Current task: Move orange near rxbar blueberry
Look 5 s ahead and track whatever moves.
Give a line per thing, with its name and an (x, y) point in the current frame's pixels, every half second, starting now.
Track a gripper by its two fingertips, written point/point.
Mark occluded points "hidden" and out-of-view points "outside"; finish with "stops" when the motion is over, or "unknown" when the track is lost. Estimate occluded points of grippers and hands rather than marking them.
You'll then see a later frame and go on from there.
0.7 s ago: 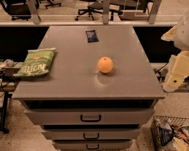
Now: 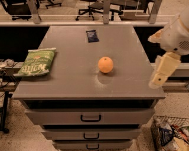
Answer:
orange: (105, 65) (105, 65) (105, 65) (105, 65) (105, 65) (105, 65) (107, 63) (110, 57) (115, 45) (114, 41) (113, 35)
robot gripper: (152, 86)/(148, 40) (131, 82)/(132, 39) (111, 78)/(116, 39) (104, 79)/(110, 42) (100, 81)/(107, 45) (99, 76)/(103, 54) (101, 71)/(104, 55) (104, 65)/(107, 50) (109, 53)/(112, 38) (108, 48)/(112, 34) (107, 42)/(110, 29)

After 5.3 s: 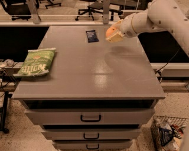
orange: (112, 33) (110, 33) (108, 33) (106, 34) (105, 34) (104, 35) stops
robot gripper: (106, 40)/(110, 27) (104, 38)/(108, 27) (102, 38)/(106, 28) (101, 39)/(105, 28) (100, 39)/(103, 29) (99, 40)/(103, 28) (98, 43)/(105, 24) (98, 45)/(107, 21) (100, 45)/(110, 17) (112, 41)/(121, 10) (124, 37)/(133, 4)

